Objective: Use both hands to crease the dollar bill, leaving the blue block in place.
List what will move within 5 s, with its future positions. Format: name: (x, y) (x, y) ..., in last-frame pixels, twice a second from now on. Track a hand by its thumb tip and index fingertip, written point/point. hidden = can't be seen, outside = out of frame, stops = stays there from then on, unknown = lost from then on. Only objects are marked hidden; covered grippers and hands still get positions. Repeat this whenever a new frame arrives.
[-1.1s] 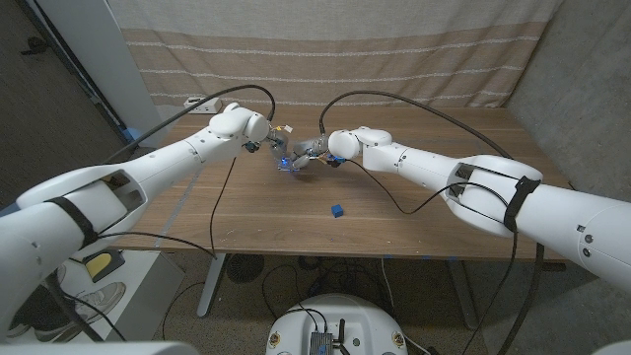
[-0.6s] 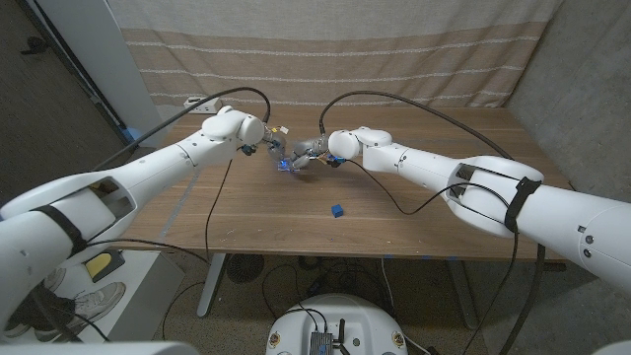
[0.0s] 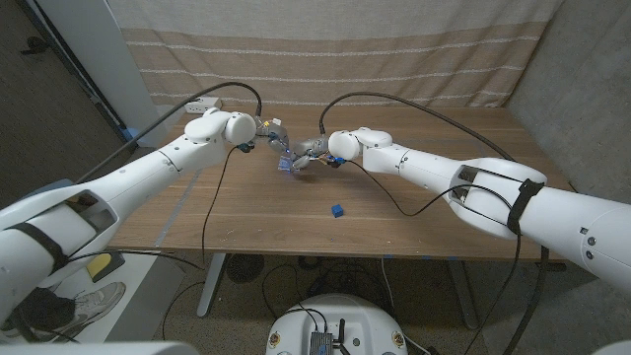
left hand: (282, 151)/(289, 158) (283, 148)/(292, 153) (283, 146)/(294, 149) (285, 142)/(295, 141) (286, 137)/(294, 131) (288, 134)/(295, 127) (290, 131)/(297, 123) (290, 128)/(296, 119) (288, 125)/(294, 117) (287, 122)/(292, 114) (286, 120)/(290, 112)
right hand: (294, 168)/(290, 167) (295, 167)/(290, 165) (294, 162)/(288, 159) (295, 155)/(289, 153) (300, 147)/(294, 145) (306, 140)/(300, 139) (311, 133)/(306, 131) (318, 127)/(313, 125) (325, 123)/(320, 121) (332, 118)/(327, 116) (340, 118)/(334, 116)

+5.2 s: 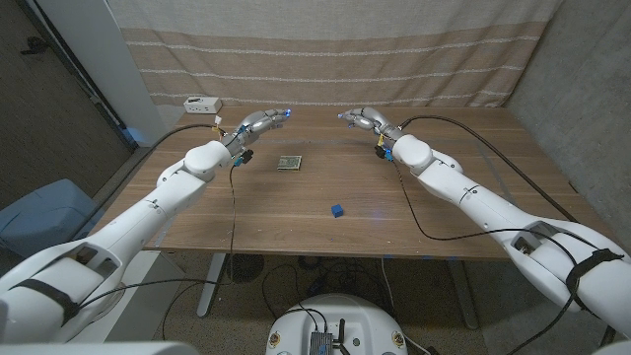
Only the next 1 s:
right hand: (343, 117)/(337, 115) (355, 117)/(348, 115) (364, 119)/(357, 114)

